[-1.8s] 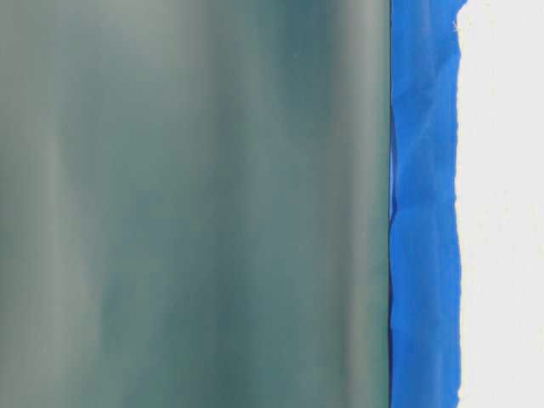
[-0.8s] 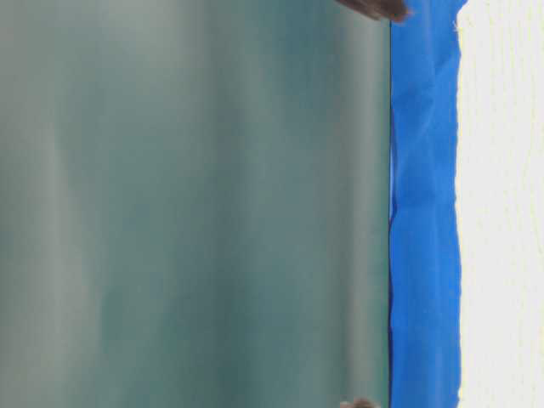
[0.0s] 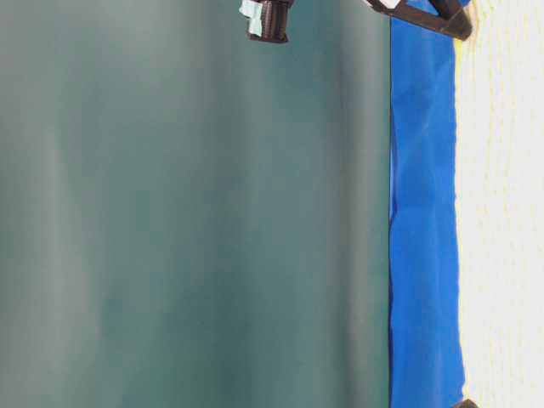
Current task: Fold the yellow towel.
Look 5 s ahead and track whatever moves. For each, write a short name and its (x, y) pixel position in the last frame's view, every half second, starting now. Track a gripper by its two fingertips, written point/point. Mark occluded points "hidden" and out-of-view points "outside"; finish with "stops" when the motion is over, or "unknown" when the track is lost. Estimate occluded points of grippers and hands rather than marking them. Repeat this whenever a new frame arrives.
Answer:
yellow striped towel: (502, 204) (501, 204) (480, 206) (487, 199) (504, 195) (533, 198) stops
right gripper: (467, 37)/(471, 31) (464, 34)/(469, 28) (417, 34)/(423, 27) (424, 16)/(430, 11) (429, 4)/(435, 0) outside outside outside outside outside outside
left gripper: (468, 400)/(475, 405) (466, 399)/(473, 403) (396, 402)/(403, 405) outside outside outside outside outside outside outside outside

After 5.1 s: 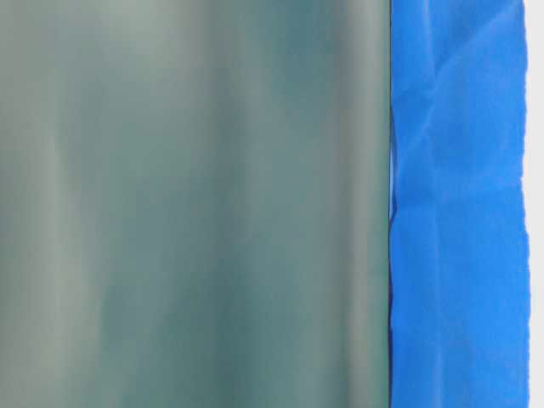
yellow striped towel: (536, 197) (535, 196) (482, 196) (466, 192) (450, 181) (459, 81) (438, 50) (462, 53) (467, 113) (482, 150) (489, 183)
right gripper: outside outside outside outside (316, 113)/(321, 108) (311, 117)/(317, 112) (312, 113)/(318, 108) (327, 117)/(333, 112) (341, 148)/(347, 142) (363, 184)/(369, 179) (379, 208)/(385, 202)
left gripper: outside outside outside outside (415, 193)/(430, 205) (414, 41)/(431, 51) (381, 1)/(400, 1) (439, 0)/(459, 0) (541, 43)/(541, 59) (542, 143)/(542, 160) (542, 219)/(542, 241)

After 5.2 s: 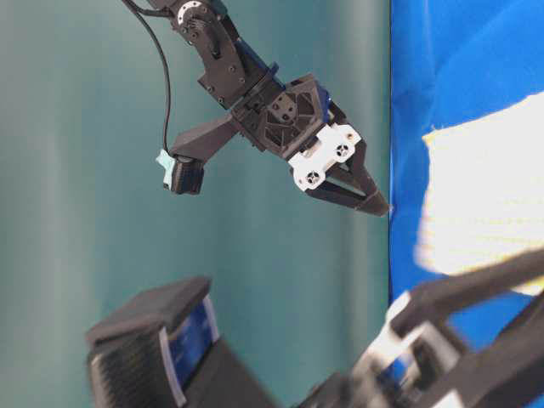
yellow striped towel: (490, 196) (491, 197) (491, 197) (491, 197) (491, 197) (491, 197) (490, 198) (482, 199) (472, 200) (481, 195) (504, 189)
right gripper: (383, 214)/(389, 208) (319, 154)/(326, 148) (312, 129)/(320, 123) (334, 122)/(342, 116) (410, 149)/(416, 143) (441, 158)/(447, 152) (443, 156)/(448, 150) (426, 156)/(431, 150) (405, 148)/(412, 142) (430, 128)/(438, 121) (479, 111)/(490, 102)
left gripper: (542, 242)/(542, 268) (403, 356)/(414, 370) (362, 345)/(374, 355) (358, 303)/(368, 310) (404, 257)/(413, 263) (442, 243)/(450, 247) (437, 245)/(443, 249) (415, 247)/(423, 252) (397, 244)/(405, 249) (428, 252)/(435, 259) (486, 280)/(490, 290)

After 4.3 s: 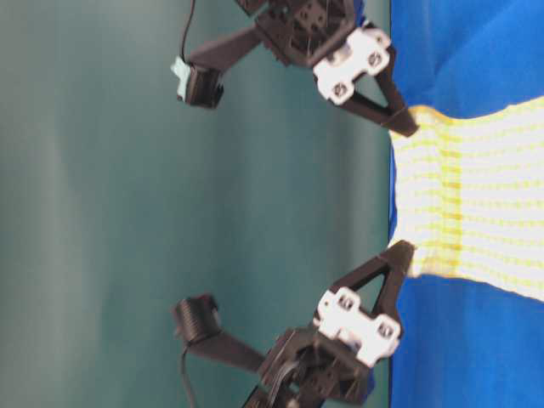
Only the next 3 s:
yellow striped towel: (473, 197) (495, 191) (517, 185) (526, 186) (527, 193) stops
right gripper: (411, 135)/(417, 128) (460, 118)/(469, 109) (510, 101)/(521, 90) (534, 94)/(542, 82) (542, 92)/(542, 80) (398, 57)/(408, 45) outside
left gripper: (405, 241)/(414, 247) (463, 269)/(468, 278) (521, 297)/(523, 309) (542, 312)/(542, 325) (542, 318)/(542, 332) (451, 370)/(462, 381) outside

